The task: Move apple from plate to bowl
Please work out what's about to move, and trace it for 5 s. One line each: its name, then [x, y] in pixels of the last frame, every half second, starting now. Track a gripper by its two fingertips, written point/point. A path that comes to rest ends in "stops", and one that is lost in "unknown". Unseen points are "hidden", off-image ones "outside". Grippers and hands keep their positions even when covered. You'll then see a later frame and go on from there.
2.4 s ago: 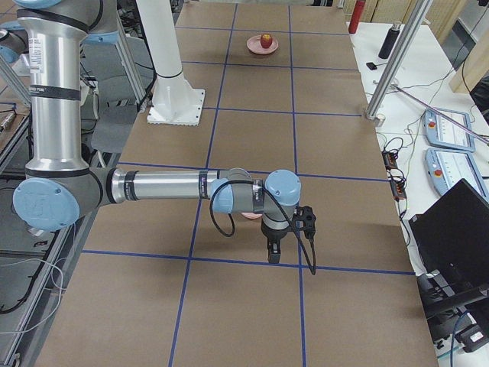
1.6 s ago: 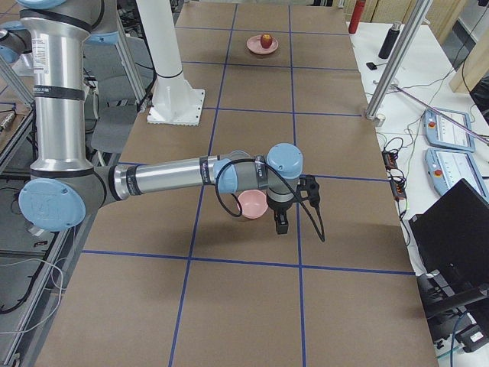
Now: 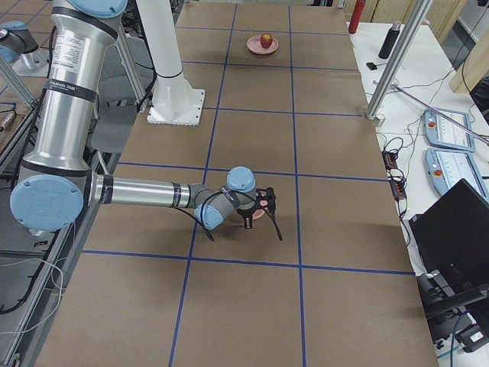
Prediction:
pink bowl: [252, 204] [256, 193] [265, 160] [273, 125] [267, 111] [264, 104] stops
robot's right gripper: [249, 216]/[249, 224] [255, 208]/[255, 209] [273, 165]/[272, 166] [269, 136]/[269, 137] [265, 118]/[264, 119] [260, 112]/[260, 112] [261, 111]/[261, 112] [261, 112]/[261, 112] [266, 107]/[263, 115] [283, 104]/[280, 118] [297, 137]/[298, 154]

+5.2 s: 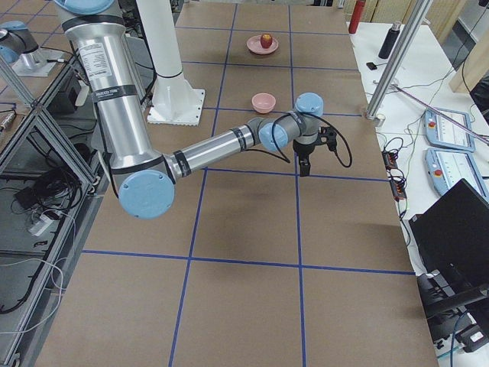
red-yellow apple: [266, 41] [266, 41] [266, 41] [266, 41] [266, 41] [266, 41] [266, 41] [266, 41] [268, 40] [269, 42] [269, 53]
robot's left gripper: outside/[274, 1] [282, 11]/[276, 17] [279, 25]/[273, 30] [275, 32]/[269, 38] [273, 35]/[266, 41] [270, 37]/[264, 43] [270, 38]/[264, 45] [269, 39]/[263, 45] [270, 40]/[264, 46] [272, 39]/[267, 44] [276, 49]/[272, 54]
robot's right gripper: [299, 158]/[302, 176] [283, 214]/[291, 237] [270, 235]/[277, 260] stops

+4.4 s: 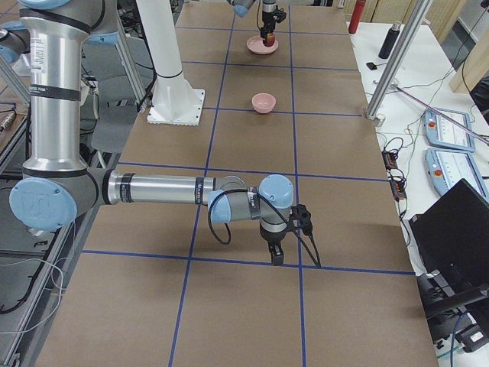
red-yellow apple: [269, 40] [269, 51] [269, 61] [268, 73] [267, 84] [266, 95] [266, 98] [266, 99] [265, 100] stops
robot's left gripper: [271, 39]/[266, 44] [276, 46]/[271, 51] [273, 59]/[270, 64] [267, 71]/[265, 77] [264, 84]/[263, 92] [266, 93]/[265, 101] [267, 95]/[267, 104] [266, 96]/[266, 105] [268, 95]/[267, 105] [268, 88]/[267, 98] [269, 60]/[264, 70]

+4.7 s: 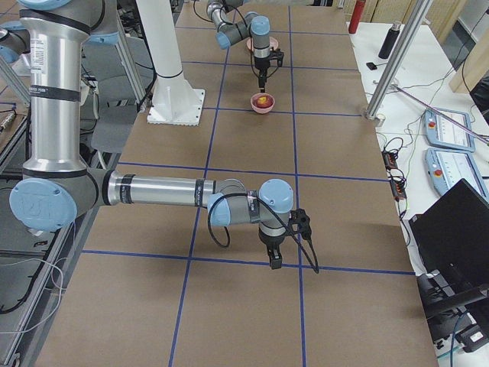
robot's left gripper: [267, 82]/[265, 91] [271, 51]/[266, 60] [278, 22]/[273, 30] [275, 3]/[269, 10] outside stops
robot's right gripper: [267, 239]/[273, 264] [267, 240]/[273, 266] [268, 243]/[272, 269] [270, 244]/[273, 271] [274, 231]/[276, 258] [271, 231]/[273, 258] stops

